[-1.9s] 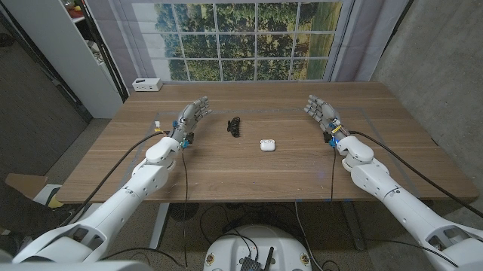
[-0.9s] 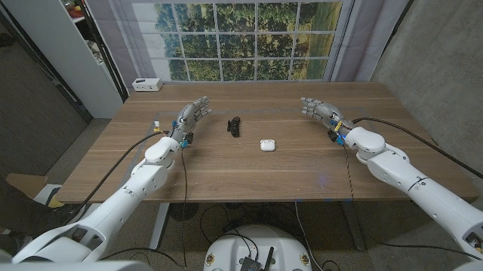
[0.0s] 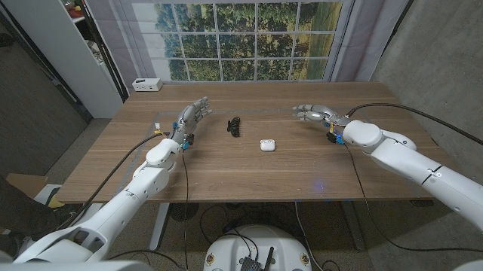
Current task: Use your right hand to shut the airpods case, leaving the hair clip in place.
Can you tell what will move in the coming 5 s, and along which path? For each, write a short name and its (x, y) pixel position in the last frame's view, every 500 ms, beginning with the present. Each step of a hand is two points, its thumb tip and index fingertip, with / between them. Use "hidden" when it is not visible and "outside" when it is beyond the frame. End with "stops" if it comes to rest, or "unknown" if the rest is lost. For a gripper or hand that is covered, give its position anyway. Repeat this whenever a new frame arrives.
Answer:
right robot hand: (297, 114)/(292, 108) (291, 123)/(288, 114) (289, 131)/(286, 119) (288, 134)/(283, 122) (281, 135)/(277, 124) (279, 138)/(274, 127) (277, 139)/(272, 130) (274, 142)/(270, 133) stops

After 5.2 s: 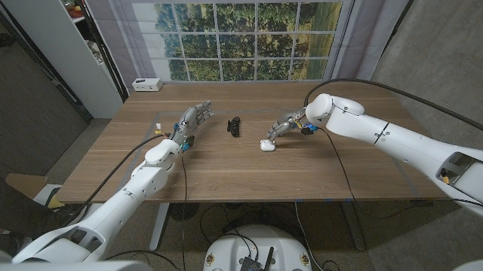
left robot hand: (205, 106)/(211, 101) (206, 106)/(212, 101) (207, 107)/(213, 102) (208, 107)/(214, 103) (209, 108)/(215, 103) (210, 108)/(217, 104) (210, 109)/(218, 104) stops

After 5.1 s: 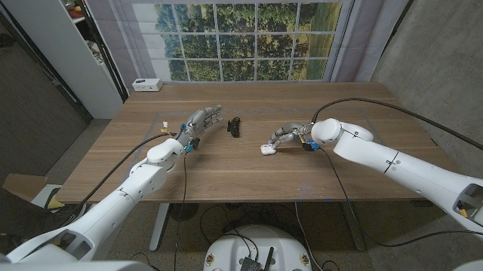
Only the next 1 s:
robot's right hand: (271, 157) (272, 154) (274, 145)

